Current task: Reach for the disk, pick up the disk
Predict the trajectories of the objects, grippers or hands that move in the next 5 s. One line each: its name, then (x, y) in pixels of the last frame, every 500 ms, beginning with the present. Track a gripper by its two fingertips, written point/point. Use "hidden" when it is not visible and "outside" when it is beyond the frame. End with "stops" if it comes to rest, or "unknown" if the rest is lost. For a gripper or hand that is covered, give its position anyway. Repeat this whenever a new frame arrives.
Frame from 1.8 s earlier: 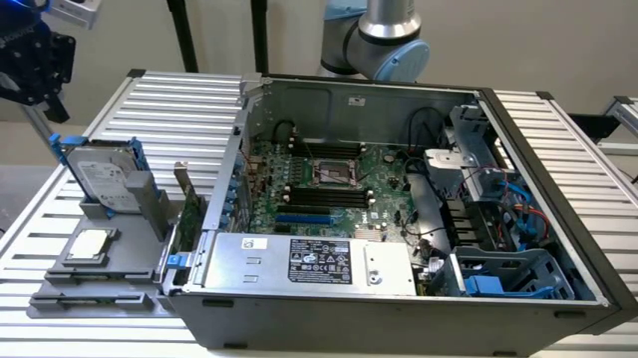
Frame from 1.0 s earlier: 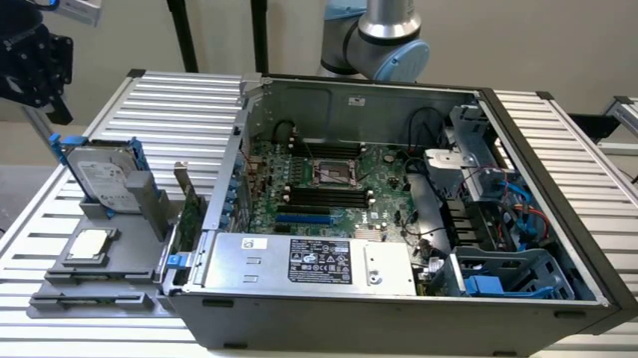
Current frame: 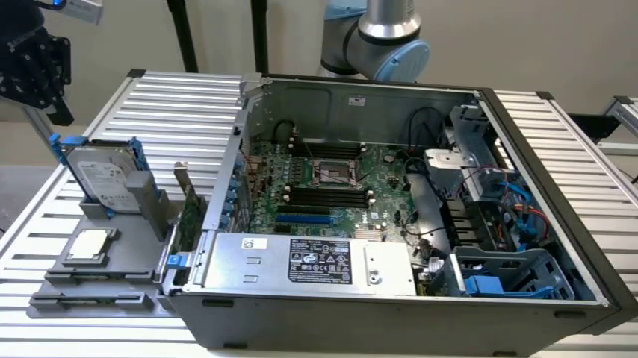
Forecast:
gripper: (66, 121)/(64, 124) (70, 117)/(61, 128) (75, 115)/(58, 135) (79, 120)/(61, 140) (82, 125)/(65, 145) (84, 130)/(68, 150) (87, 134)/(71, 155) (89, 139)/(75, 160) (91, 144)/(78, 165) stops

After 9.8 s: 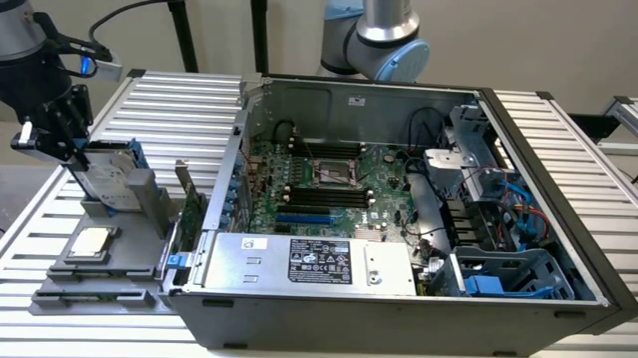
hard disk in blue caddy: (112, 176) (112, 176) (112, 176) (112, 176) (109, 170) (107, 164) (102, 153) (97, 141) (95, 128) (93, 114) (98, 101)
gripper: (89, 158)/(83, 169) (89, 158)/(83, 169) (89, 158)/(83, 169) (89, 157)/(82, 168) (86, 153)/(80, 164) (82, 144)/(74, 155) (76, 132)/(68, 143) (70, 119)/(62, 130) (65, 105)/(57, 115) (63, 89)/(54, 100) (66, 74)/(57, 84)

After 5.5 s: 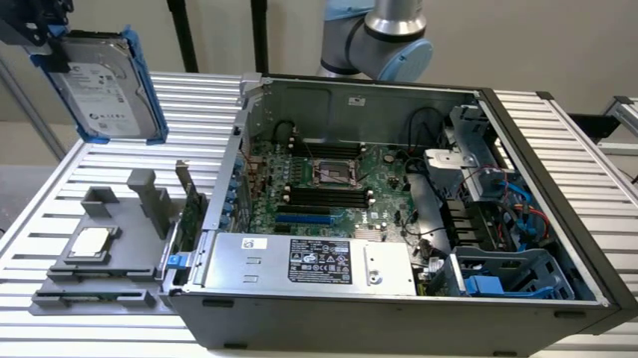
hard disk in blue caddy: (103, 87) (114, 75) (128, 66) (146, 62) (163, 58) (180, 54) (198, 57) (218, 60) (238, 65) (260, 69) (278, 73)
gripper: (71, 58)/(62, 69) (82, 44)/(73, 55) (97, 33)/(89, 44) (112, 25)/(105, 37) (129, 21)/(123, 32) (147, 21)/(142, 33) (167, 23)/(162, 34) (187, 25)/(183, 37) (209, 30)/(205, 43) (231, 35)/(228, 48) (253, 40)/(252, 53)

